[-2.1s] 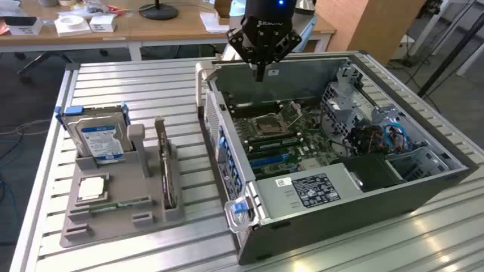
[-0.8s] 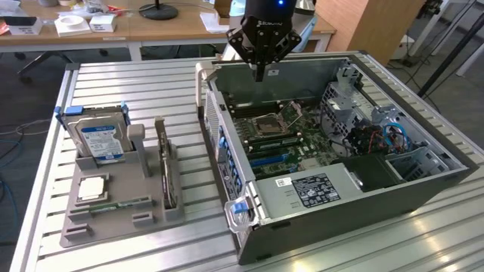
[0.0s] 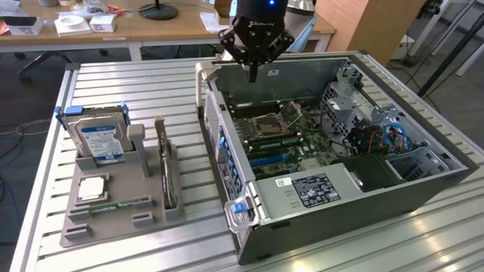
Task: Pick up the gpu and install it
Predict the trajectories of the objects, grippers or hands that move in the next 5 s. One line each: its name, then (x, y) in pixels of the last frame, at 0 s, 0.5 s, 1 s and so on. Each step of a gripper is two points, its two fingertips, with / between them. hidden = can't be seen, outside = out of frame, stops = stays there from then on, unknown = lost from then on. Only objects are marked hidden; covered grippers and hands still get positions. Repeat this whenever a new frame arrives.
gripper: (259, 81)/(259, 81) (253, 81)/(252, 81) (246, 82)/(246, 82) (240, 83)/(240, 83) (233, 83)/(233, 83) (225, 84)/(224, 84) (217, 85)/(216, 85) (208, 86)/(208, 86) (198, 88)/(198, 88) (189, 89)/(189, 89) (181, 90)/(180, 90)

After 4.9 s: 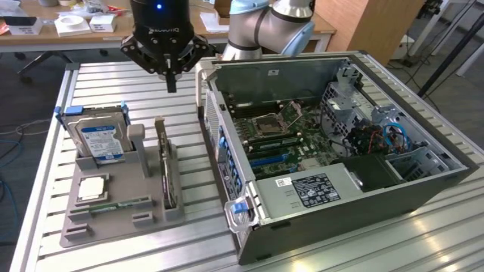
gripper: (182, 90)/(182, 90) (175, 91)/(175, 91) (168, 92)/(168, 92) (165, 92)/(165, 92) (165, 92)/(165, 92) (165, 94)/(165, 94) (165, 98)/(165, 98) (164, 101)/(164, 101) (163, 104)/(163, 104) (162, 107)/(161, 107) (161, 109)/(161, 109)

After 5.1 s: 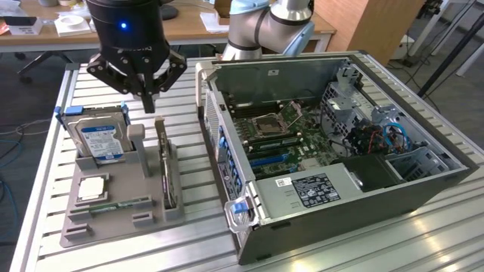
gripper: (161, 109)/(160, 109) (160, 111)/(160, 111) (160, 111)/(160, 111) (160, 111)/(160, 111) (161, 111)/(159, 111) (166, 111)/(153, 111) (170, 110)/(149, 111) (170, 112)/(150, 113) (170, 116)/(151, 117) (171, 120)/(151, 121) (171, 123)/(152, 124)

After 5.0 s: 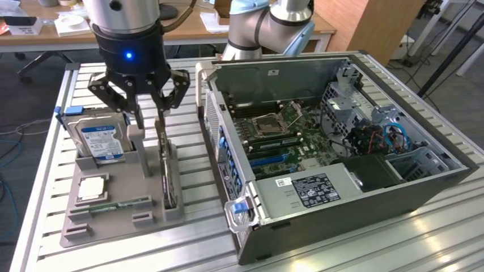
gripper: (171, 123)/(152, 124) (172, 127)/(153, 128) (172, 131)/(154, 132) (173, 134)/(154, 135) (173, 138)/(155, 139) (173, 141)/(156, 142) (174, 143)/(156, 145) (174, 146)/(157, 147) (174, 148)/(157, 149) stops

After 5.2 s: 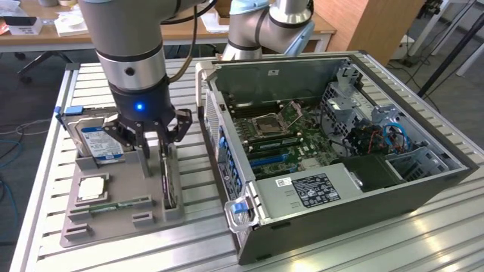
gripper: (175, 153)/(157, 154) (175, 156)/(157, 157) (175, 157)/(157, 158) (177, 157)/(159, 159) (179, 158)/(162, 160) (180, 159)/(162, 160) (180, 162)/(163, 163) (180, 164)/(163, 165) (180, 164)/(163, 165) stops

